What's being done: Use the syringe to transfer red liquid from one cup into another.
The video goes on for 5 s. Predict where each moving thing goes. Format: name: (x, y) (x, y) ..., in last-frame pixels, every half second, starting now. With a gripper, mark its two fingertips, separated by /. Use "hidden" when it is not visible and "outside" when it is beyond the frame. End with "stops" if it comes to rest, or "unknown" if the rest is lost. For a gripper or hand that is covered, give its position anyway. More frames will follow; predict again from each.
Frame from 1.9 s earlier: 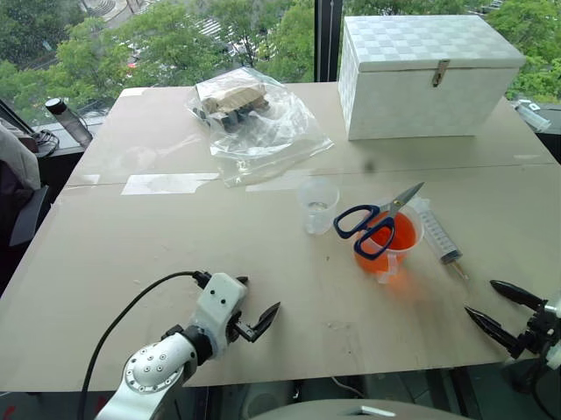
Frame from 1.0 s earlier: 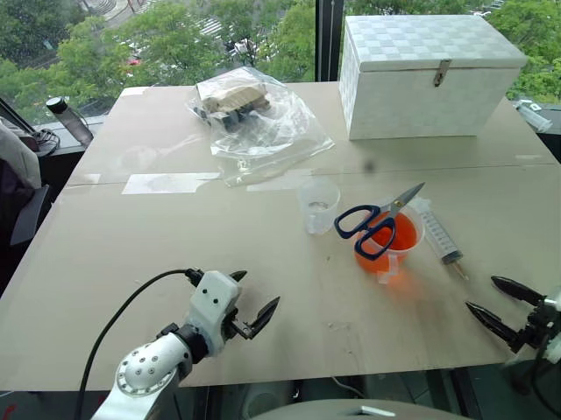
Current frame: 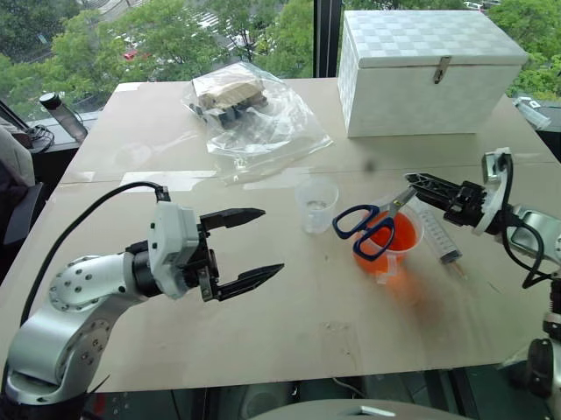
blue-handled scissors: (377, 222) (373, 213) (415, 176) (481, 195) (503, 207) stops
large clear plastic syringe: (436, 233) (436, 233) (436, 233) (436, 233) (436, 233) (436, 233) (436, 233) (436, 233) (435, 206) (436, 118) (413, 140)
left gripper: (266, 212)/(285, 264) (276, 197)/(296, 250) (315, 164)/(336, 225) (355, 135)/(381, 189) (350, 132)/(374, 180) (325, 129)/(343, 180) (318, 121)/(340, 174) (316, 146)/(332, 199) (313, 151)/(331, 199) (320, 99)/(345, 146) (346, 32)/(373, 77)
right gripper: (404, 177)/(408, 174) (400, 170)/(404, 166) (455, 143)/(460, 137) outside (478, 199)/(505, 192) (420, 213)/(444, 194) (414, 207)/(422, 199) (408, 213)/(421, 201) (416, 191)/(427, 181) (421, 108)/(437, 99) (397, 136)/(432, 120)

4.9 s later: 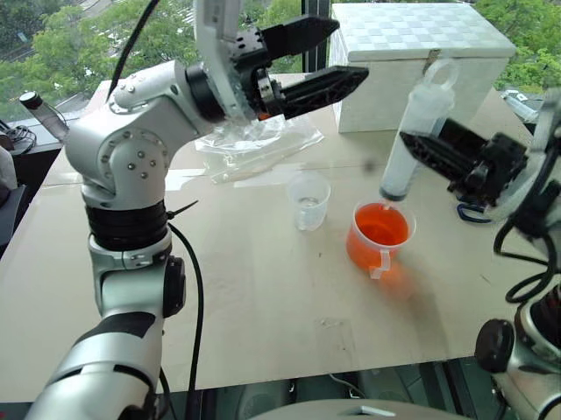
large clear plastic syringe: (415, 136) (406, 154) (396, 171) (397, 173) (401, 172) (403, 170) (402, 169) (395, 177) (400, 170) (408, 163) (388, 114)
left gripper: (339, 24)/(369, 71) (371, 67)/(391, 102) (403, 110)/(414, 132) (412, 119)/(422, 137) (418, 120)/(426, 133) (421, 118)/(429, 129) (421, 114)/(429, 125) (417, 76)/(433, 99) (384, 0)/(403, 7) (333, 18)/(353, 33) (294, 33)/(315, 51)
right gripper: (399, 132)/(435, 116) (389, 150)/(423, 135) (379, 167)/(411, 153) (380, 170)/(411, 156) (383, 170)/(414, 156) (384, 170)/(416, 157) (383, 173)/(414, 160) (376, 183)/(405, 170) (381, 175)/(412, 162) (389, 169)/(422, 154) (368, 120)/(402, 106)

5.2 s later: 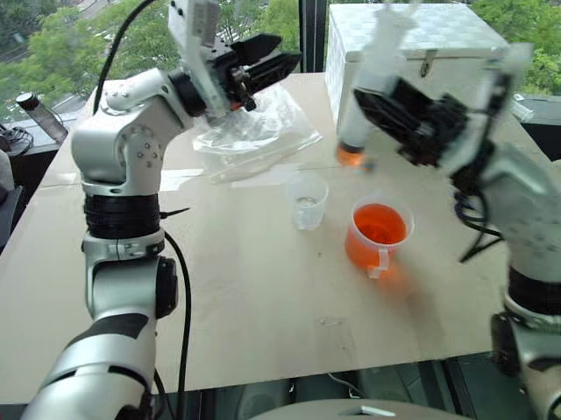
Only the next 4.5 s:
large clear plastic syringe: (373, 83) (314, 99) (309, 115) (309, 117) (309, 122) (306, 130) (307, 123) (323, 104) (406, 99) (485, 213)
left gripper: (282, 39)/(302, 57) (250, 7)/(271, 25) (295, 25)/(312, 46) (311, 50)/(328, 65) (310, 56)/(325, 67) (309, 71)/(322, 81) (292, 42)/(312, 61) (260, 14)/(288, 43) (217, 102)/(244, 134) (212, 221)/(233, 256)
right gripper: (352, 88)/(386, 75) (297, 108)/(323, 93) (294, 124)/(318, 108) (294, 127)/(318, 109) (292, 130)/(316, 113) (290, 130)/(314, 114) (290, 121)/(316, 105) (308, 100)/(336, 85) (393, 88)/(422, 79) (466, 199)/(483, 190)

